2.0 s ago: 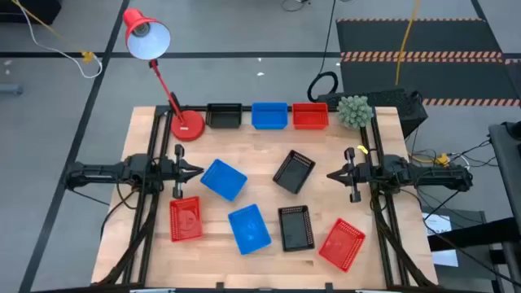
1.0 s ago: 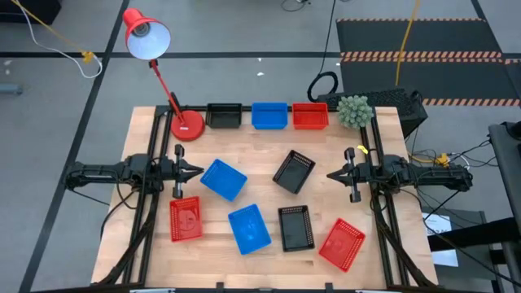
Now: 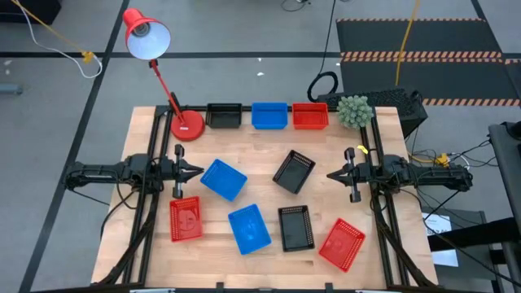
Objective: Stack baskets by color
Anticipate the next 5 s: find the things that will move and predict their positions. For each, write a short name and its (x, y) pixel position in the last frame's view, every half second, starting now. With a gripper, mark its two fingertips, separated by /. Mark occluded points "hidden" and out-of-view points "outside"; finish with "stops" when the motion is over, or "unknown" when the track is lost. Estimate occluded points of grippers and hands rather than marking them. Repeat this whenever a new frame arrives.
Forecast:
robot's left gripper: (204, 170)/(204, 172) (204, 170)/(204, 172) (204, 170)/(204, 172) (204, 170)/(204, 172) (204, 170)/(204, 172) (204, 170)/(204, 172) (204, 170)/(204, 172) (201, 168)/(201, 169) (193, 162)/(193, 162) (194, 151)/(194, 152) (212, 161)/(212, 161)
robot's right gripper: (327, 177)/(327, 177) (327, 177)/(327, 177) (327, 177)/(327, 177) (330, 173)/(330, 173) (331, 165)/(331, 165) (330, 157)/(330, 157) (331, 146)/(331, 146) (331, 144)/(331, 144) (328, 145)/(328, 145) (320, 148)/(320, 148) (316, 152)/(316, 152)

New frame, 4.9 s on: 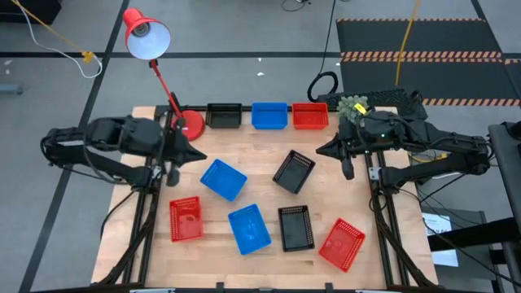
blue plastic basket: (224, 180) (224, 180) (224, 180) (224, 180) (224, 180) (224, 180) (224, 180) (225, 178) (231, 168) (249, 151) (258, 146)
robot's left gripper: (207, 157)/(207, 157) (226, 178)/(226, 178) (231, 181)/(230, 182) (229, 182)/(228, 189) (223, 188)/(221, 200) (217, 185)/(215, 194) (214, 184)/(213, 191) (209, 181)/(206, 188) (217, 176)/(217, 176) (240, 157)/(240, 157) (246, 160)/(246, 160)
robot's right gripper: (317, 151)/(317, 151) (308, 162)/(308, 162) (297, 170)/(297, 170) (295, 173)/(295, 173) (291, 173)/(291, 173) (287, 170)/(287, 170) (285, 168)/(285, 168) (285, 168)/(285, 168) (284, 152)/(284, 152) (263, 164)/(263, 161) (261, 165)/(263, 158)

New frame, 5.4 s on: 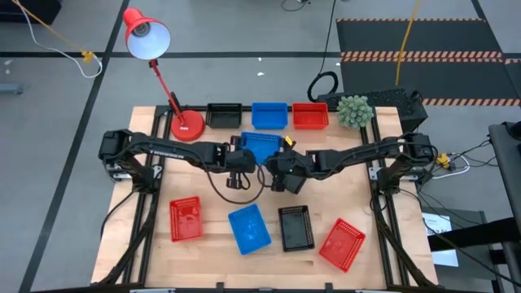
blue plastic basket: (260, 148) (263, 148) (264, 134) (265, 120) (266, 105) (266, 103) (266, 107) (268, 108) (269, 109) stops
robot's left gripper: (247, 161)/(247, 161) (251, 161)/(251, 162) (243, 148)/(245, 162) (225, 143)/(228, 155) stops
robot's right gripper: (265, 163)/(266, 160) (267, 161)/(267, 161) (270, 161)/(270, 161) (272, 138)/(272, 138) (271, 114)/(271, 114) (270, 117)/(270, 117) (271, 119)/(271, 119) stops

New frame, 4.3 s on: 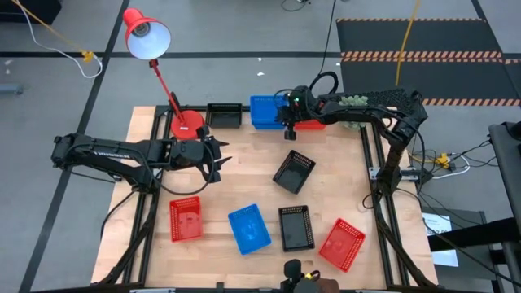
robot's left gripper: (229, 144)/(232, 156) (229, 144)/(232, 156) (229, 144)/(232, 156) (229, 144)/(232, 156) (229, 144)/(232, 156) (229, 144)/(232, 156) (231, 144)/(233, 156) (231, 144)/(233, 156) (228, 151)/(230, 163) (209, 187)/(208, 200) (242, 208)/(240, 221)
robot's right gripper: (273, 120)/(274, 120) (274, 119)/(274, 119) (274, 121)/(275, 114) (273, 121)/(274, 111) (281, 121)/(283, 114) (285, 110)/(285, 109) (288, 115)/(288, 115) (286, 114)/(286, 114) (287, 133)/(287, 133) (297, 171)/(297, 171) (298, 187)/(298, 187)

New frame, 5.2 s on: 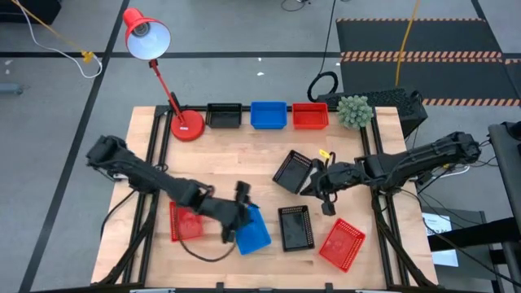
black plastic basket: (296, 228) (296, 226) (296, 224) (293, 220) (288, 212) (282, 204) (268, 189) (255, 170) (240, 147) (225, 129) (222, 120)
black plastic basket: (294, 172) (294, 172) (294, 172) (294, 172) (294, 172) (294, 172) (295, 170) (297, 163) stops
robot's left gripper: (260, 208)/(256, 221) (286, 223)/(277, 231) (286, 225)/(280, 229) (281, 229)/(280, 230) (282, 226)/(281, 227) (272, 209)/(272, 209) (261, 193)/(261, 193) (252, 177)/(252, 177) (236, 153)/(236, 153) (224, 135)/(224, 135) (221, 126)/(221, 126)
robot's right gripper: (301, 193)/(301, 193) (312, 186)/(312, 186) (313, 184)/(313, 184) (313, 184)/(313, 184) (313, 184)/(313, 184) (313, 185)/(313, 185) (312, 185)/(312, 185) stops

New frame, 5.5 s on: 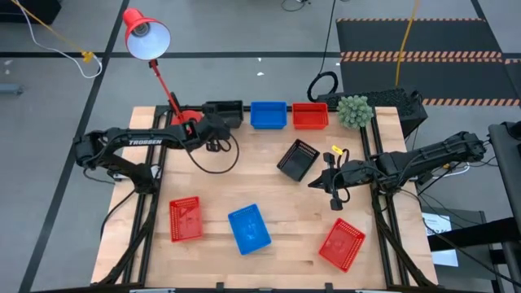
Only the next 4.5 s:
robot's left gripper: (222, 121)/(222, 121) (221, 118)/(221, 118) (220, 117)/(220, 118) (221, 118)/(221, 120) (222, 117)/(223, 123) (219, 136)/(219, 138) (209, 133)/(209, 133) (211, 130)/(211, 130) (213, 137)/(213, 137) (219, 157)/(219, 158)
robot's right gripper: (309, 185)/(309, 185) (309, 185)/(309, 185) (309, 185)/(309, 185) (309, 185)/(309, 185) (309, 185)/(309, 185) (309, 185)/(309, 185) (309, 185)/(309, 185) (309, 185)/(309, 185) (309, 185)/(309, 185) (316, 198)/(316, 198)

